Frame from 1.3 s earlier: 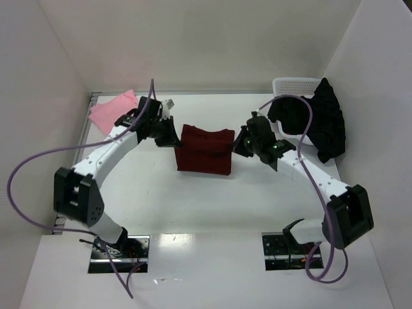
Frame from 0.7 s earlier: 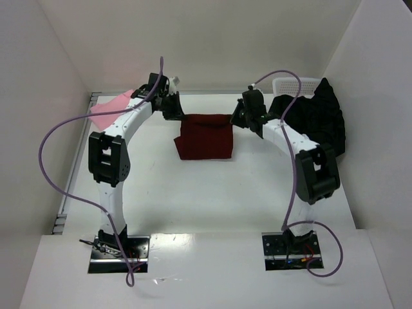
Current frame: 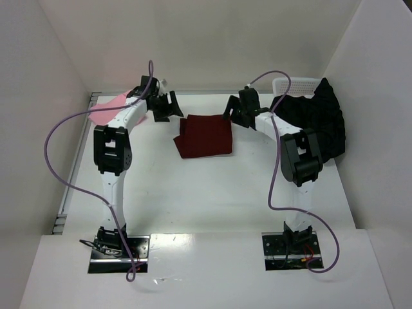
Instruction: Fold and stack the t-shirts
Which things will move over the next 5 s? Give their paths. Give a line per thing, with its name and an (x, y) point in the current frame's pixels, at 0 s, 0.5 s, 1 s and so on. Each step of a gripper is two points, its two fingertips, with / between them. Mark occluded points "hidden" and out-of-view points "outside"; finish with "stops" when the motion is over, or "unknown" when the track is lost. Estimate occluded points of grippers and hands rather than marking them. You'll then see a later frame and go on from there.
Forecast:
dark red t-shirt: (205, 136) (205, 136) (207, 136) (207, 136) (199, 130) (173, 113) (141, 105) (118, 97) (120, 113) stops
left gripper: (183, 116)/(169, 121) (185, 138)/(173, 143) (196, 134)/(182, 141) (193, 136)/(186, 140) (184, 130)/(181, 133) (157, 108)/(155, 112) (130, 96)/(127, 100) (111, 90)/(107, 95) (107, 116)/(96, 128) (103, 99)/(93, 112) (112, 111)/(106, 119)
right gripper: (223, 117)/(234, 123) (229, 128)/(232, 131) (228, 129)/(230, 132) (227, 130)/(230, 132) (231, 124)/(236, 128) (240, 106)/(255, 114) (243, 121)/(258, 130) (245, 125)/(260, 135) (246, 125)/(260, 134) (250, 123)/(264, 133) (263, 117)/(276, 129)

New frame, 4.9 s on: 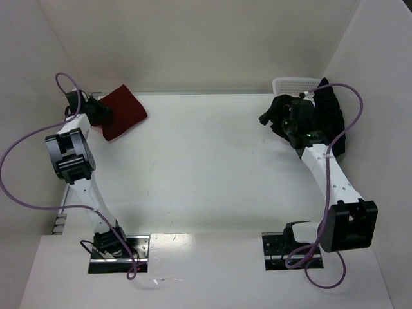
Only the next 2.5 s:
left gripper: (113, 113)/(107, 119) (110, 105)/(101, 120) (145, 95)/(132, 104) (177, 123)/(159, 127) (178, 128)/(160, 131) (178, 129)/(160, 132)
right gripper: (259, 119)/(273, 131) (276, 110)/(287, 123) (288, 102)/(300, 114) (291, 111)/(302, 118) (297, 111)/(305, 118) (294, 106)/(302, 113)

